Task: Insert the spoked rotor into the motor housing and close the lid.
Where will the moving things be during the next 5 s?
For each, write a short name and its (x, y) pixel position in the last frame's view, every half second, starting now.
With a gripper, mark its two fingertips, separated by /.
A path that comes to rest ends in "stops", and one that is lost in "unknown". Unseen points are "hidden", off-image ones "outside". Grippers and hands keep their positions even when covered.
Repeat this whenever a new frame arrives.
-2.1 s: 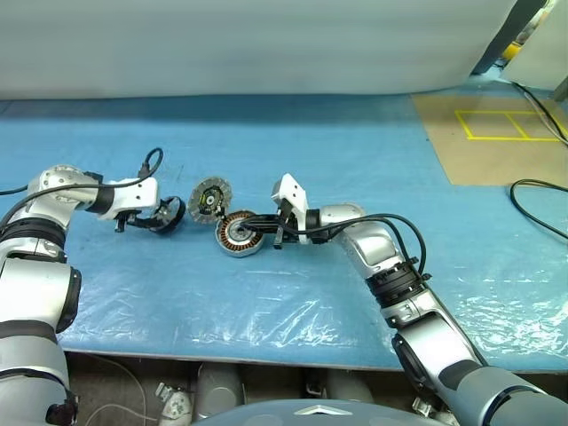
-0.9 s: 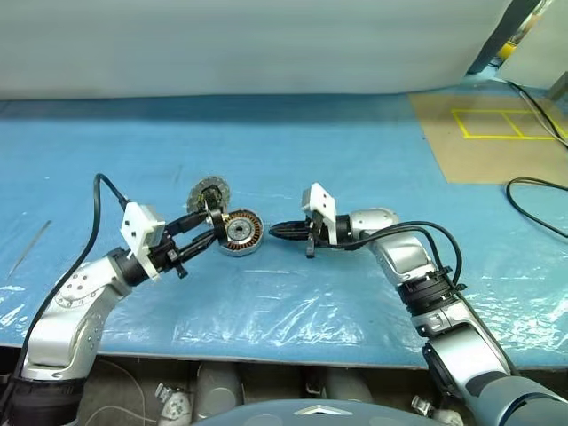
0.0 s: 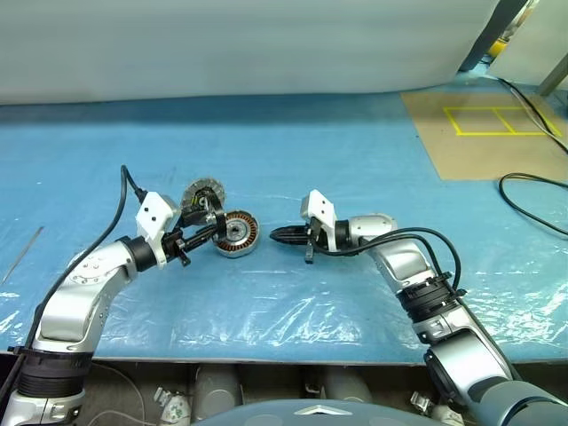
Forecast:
spoked rotor: (215, 214) (219, 225) (219, 227) (216, 228) (225, 222) (222, 223) (223, 224) (232, 228) (237, 231) stops
round silver motor lid: (203, 201) (201, 201) (193, 207) (196, 206) (201, 203) (195, 205) (194, 205) (205, 199) (211, 195) stops
left gripper: (218, 227)/(209, 211) (221, 234)/(210, 219) (221, 238)/(210, 221) (223, 242)/(207, 217) (225, 233)/(215, 217) (222, 233)/(212, 217) (221, 232)/(208, 214) (227, 233)/(208, 209) (227, 231)/(212, 211) (225, 226)/(215, 212) (224, 220)/(219, 213)
right gripper: (270, 236)/(271, 233) (268, 238)/(269, 235) (266, 238)/(267, 235) (265, 239)/(266, 236) (264, 240)/(265, 237) (264, 240)/(264, 237) (264, 239)/(264, 236) (264, 238)/(264, 235) (263, 235)/(263, 233) (262, 232)/(263, 229) (261, 228)/(262, 226)

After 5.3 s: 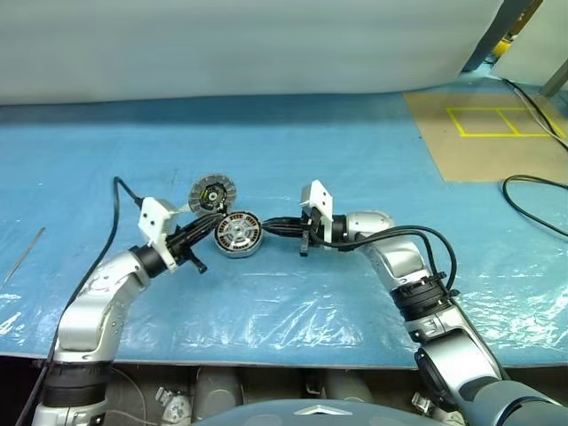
round silver motor lid: (211, 195) (215, 195) (223, 201) (239, 224) (240, 229) (238, 230) (236, 231) (238, 231) (240, 231) stops
left gripper: (223, 217)/(221, 214) (205, 211)/(203, 208) (227, 190)/(226, 187) (245, 217)/(244, 214) (228, 239)/(227, 237) (208, 252)/(206, 250) (198, 250)/(195, 247) (201, 244)/(199, 241) (208, 236)/(206, 234) (218, 235)/(217, 232) (232, 237)/(230, 234)
right gripper: (261, 226)/(262, 224) (270, 238)/(271, 235) (278, 248)/(279, 246) (276, 228)/(277, 226) (249, 230)/(257, 210) (226, 237)/(238, 205) (225, 241)/(232, 211) (226, 242)/(232, 213) (229, 243)/(234, 214) (231, 245)/(236, 214) (233, 248)/(240, 214)

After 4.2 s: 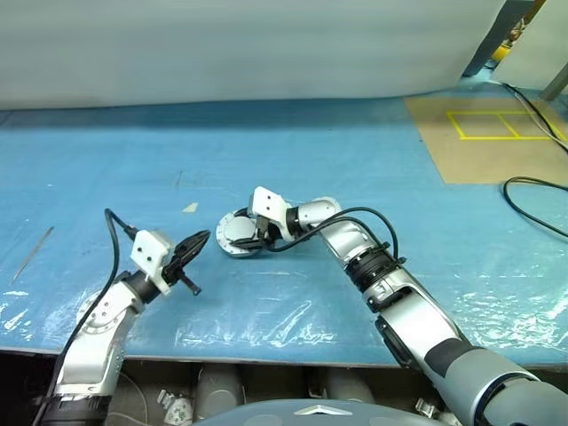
motor housing with copper coils: (240, 235) (242, 236) (242, 236) (242, 236) (241, 236) (235, 236) (230, 233) (229, 210) (231, 177) (228, 171) (215, 173)
round silver motor lid: (240, 232) (242, 232) (242, 232) (243, 232) (242, 232) (235, 232) (229, 228) (228, 206) (230, 175) (227, 167) (214, 170)
left gripper: (210, 233)/(209, 231) (224, 236)/(222, 233) (231, 237)/(229, 234) (231, 236)/(229, 233) (231, 235)/(229, 233) (228, 231)/(226, 228) (212, 221)/(210, 218) (195, 210)/(192, 212) (194, 199)/(192, 209) (210, 178)/(207, 191) (210, 165)/(209, 180)
right gripper: (230, 243)/(234, 214) (232, 246)/(238, 214) (234, 246)/(243, 211) (241, 234)/(253, 209) (244, 229)/(251, 232) (241, 233)/(248, 240) (239, 228)/(246, 238) (241, 208)/(247, 219) (244, 179)/(248, 191) (241, 173)/(246, 185) (231, 176)/(236, 187)

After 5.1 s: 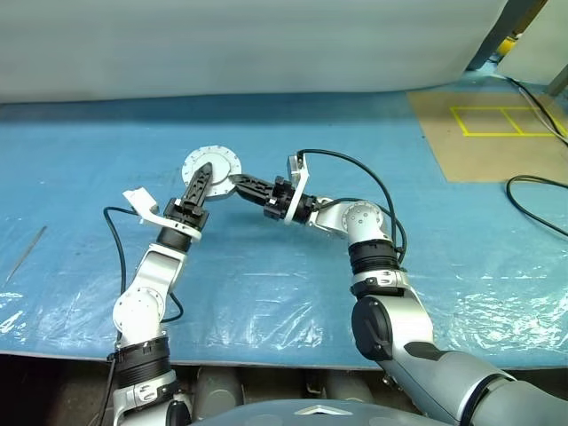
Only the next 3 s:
motor housing with copper coils: (212, 174) (213, 175) (199, 180) (122, 189) (113, 197) (103, 205) (97, 210)
round silver motor lid: (211, 170) (212, 171) (198, 176) (121, 185) (110, 192) (99, 200) (92, 205)
left gripper: (209, 162)/(209, 178) (210, 162)/(209, 179) (192, 167)/(193, 183) (108, 178)/(114, 193) (100, 187)/(94, 202) (92, 195)/(74, 211) (144, 200)/(115, 204)
right gripper: (228, 177)/(234, 188) (228, 176)/(234, 189) (226, 170)/(235, 189) (225, 166)/(232, 183) (229, 183)/(240, 187) (233, 201)/(249, 192) (241, 208)/(260, 188)

